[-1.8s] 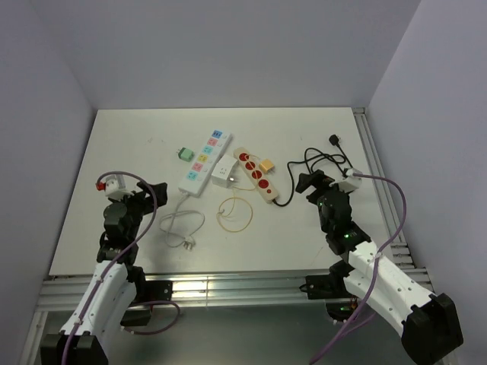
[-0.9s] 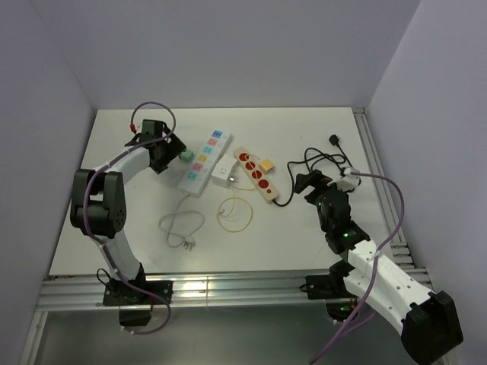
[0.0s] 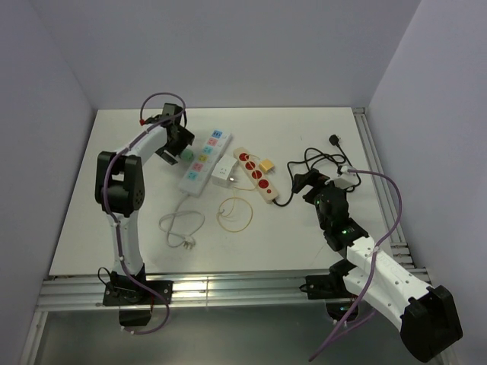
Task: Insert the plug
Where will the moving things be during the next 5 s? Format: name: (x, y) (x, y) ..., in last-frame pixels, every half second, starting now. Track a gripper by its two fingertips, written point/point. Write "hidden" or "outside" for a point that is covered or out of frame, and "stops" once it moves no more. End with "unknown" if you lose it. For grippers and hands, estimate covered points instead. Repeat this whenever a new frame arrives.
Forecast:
green plug adapter: (186, 154) (186, 154) (186, 155) (187, 155) (188, 151) (194, 151) (212, 157) (223, 159) (226, 160) hidden hidden
robot's left gripper: (177, 162)/(189, 145) (178, 164)/(189, 148) (179, 163)/(190, 149) (184, 156)/(189, 148) (180, 157)/(186, 149) (190, 159)/(196, 150) (207, 160)/(212, 149) (220, 162)/(225, 151) (220, 165)/(224, 155) (221, 167)/(225, 156) (221, 169)/(225, 156)
robot's right gripper: (296, 175)/(317, 184) (296, 175)/(317, 184) (295, 175)/(316, 183) (296, 174)/(316, 183) (283, 176)/(302, 179) (250, 177)/(266, 175) (220, 169)/(236, 167) (215, 163)/(229, 161) (218, 161)/(230, 161) (217, 162)/(226, 162) (218, 162)/(225, 162)

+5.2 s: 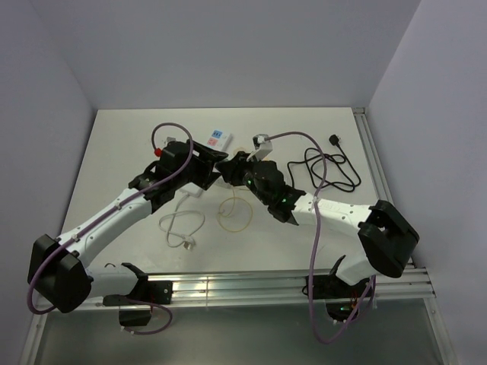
green plug adapter: hidden (246, 154) (250, 154) (277, 156) (289, 158) (289, 158) (278, 155) (266, 150) (259, 146) (267, 144) (275, 143)
yellow charger plug: (266, 165) hidden (266, 165) (266, 165) (268, 164) (267, 156) (245, 141) (223, 147) (206, 152) stops
thin yellow cable: (237, 202) (237, 202) (237, 202) (237, 202) (238, 201) (241, 191) (239, 186) (234, 190) (228, 193) (222, 191) (221, 190)
robot's left gripper: (219, 172)/(226, 154) (197, 151)/(209, 131) (209, 153)/(225, 140) (231, 156)/(247, 147) (248, 162)/(255, 157) (262, 140)/(262, 140) (224, 120)/(224, 120) (206, 144)/(206, 144) (192, 153)/(214, 145) (202, 132)/(225, 124) (229, 145)/(247, 139)
robot's right gripper: (219, 163)/(225, 163) (243, 155)/(250, 155) (244, 151)/(251, 150) (273, 157)/(281, 156) (289, 156)/(297, 156) (286, 158)/(294, 159) (277, 151)/(284, 151) (258, 140)/(264, 138) (257, 151)/(263, 149) (266, 145)/(273, 144) (272, 145)/(279, 145)

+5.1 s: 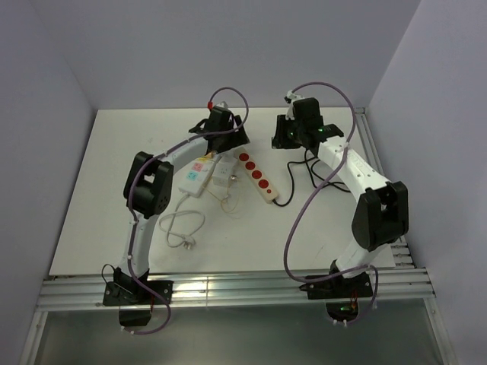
green plug adapter: (276, 143) (279, 153) (284, 152) (285, 153) (286, 162) (283, 167) (278, 170) (277, 173) (277, 174) (277, 172) (275, 170)
beige power strip with red sockets: (256, 175) (258, 176) (260, 175) (261, 176) (271, 189) (276, 196) stops
robot's left gripper: (230, 148)/(248, 141) (241, 148)/(249, 144) (247, 145)/(256, 141) (251, 145)/(257, 143) (260, 154)/(265, 153) (260, 159)/(275, 155) (234, 130)/(250, 124) (230, 152)/(246, 146) stops
robot's right gripper: (273, 143)/(280, 143) (275, 154)/(282, 154) (283, 150)/(290, 150) (283, 152)/(290, 152) (282, 161)/(289, 160) (279, 168)/(287, 167) (274, 172)/(281, 171) stops

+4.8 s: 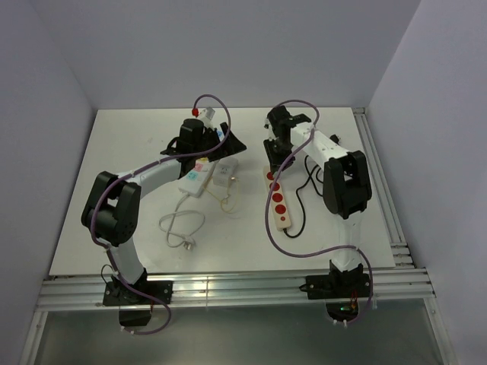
robot's left gripper: (229, 153)/(245, 147) (229, 154)/(245, 148) (227, 153)/(244, 148) (226, 152)/(243, 147) (225, 155)/(243, 150) (226, 155)/(243, 151) (223, 156)/(241, 151) (222, 157)/(240, 152) (216, 157)/(234, 152) stops

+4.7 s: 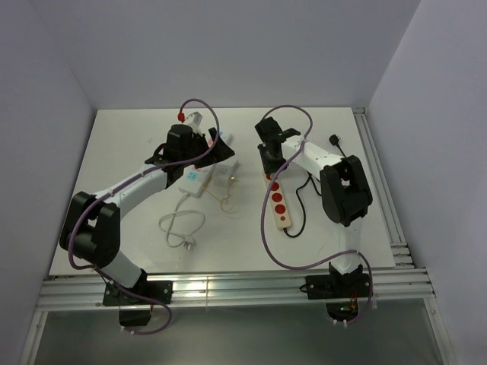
yellow charger plug: hidden hidden hidden (206, 152) (206, 152) (206, 152) (208, 150) (220, 145) (234, 161) (240, 183) (244, 193)
thin yellow cable: (221, 190) (221, 190) (221, 190) (221, 190) (221, 190) (221, 190) (219, 189) (225, 191) (233, 200) (233, 208) (232, 212)
robot's left gripper: (215, 158)/(233, 152) (215, 158)/(233, 152) (209, 157)/(228, 150) (199, 153)/(218, 145) (173, 154)/(191, 143) (184, 159)/(195, 148) (194, 147)/(194, 147) (208, 128)/(208, 128) (231, 152)/(231, 152) (234, 179)/(234, 179) (241, 188)/(241, 188)
robot's right gripper: (269, 175)/(276, 173) (270, 175)/(276, 173) (259, 174)/(276, 172) (259, 166)/(277, 163) (256, 170)/(272, 167) (254, 167)/(269, 164) (254, 165)/(268, 162) (253, 162)/(267, 159) (269, 157)/(282, 158) (261, 171)/(277, 177) (245, 177)/(262, 187)

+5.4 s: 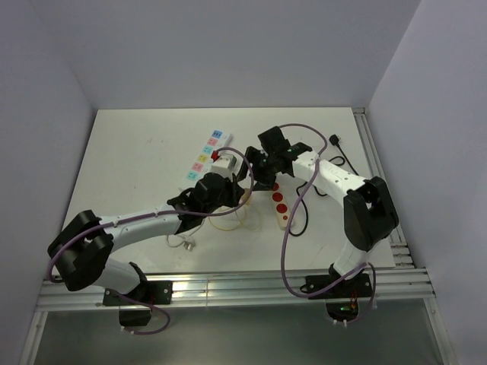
yellow charger plug: (247, 196) (248, 198) hidden hidden hidden (273, 185) (283, 189) (283, 192) stops
thin yellow cable: (234, 214) (235, 215) (236, 216) (235, 215) (235, 213) (238, 210) (241, 210) (244, 213) (247, 218) (250, 224) (250, 225)
robot's left gripper: (243, 190)/(243, 190) (246, 191)/(246, 191) (248, 192)/(248, 192) (246, 191)/(256, 194) (230, 177)/(254, 183) (224, 175)/(246, 176) (240, 181)/(259, 182) (253, 201)/(268, 205) (255, 213)/(255, 213) (256, 218)/(256, 218) (256, 220)/(256, 220)
robot's right gripper: (235, 181)/(252, 189) (236, 189)/(253, 196) (240, 195)/(247, 198) (239, 193)/(246, 196) (249, 189)/(256, 191) (273, 178)/(281, 178) (280, 188)/(288, 187) stops

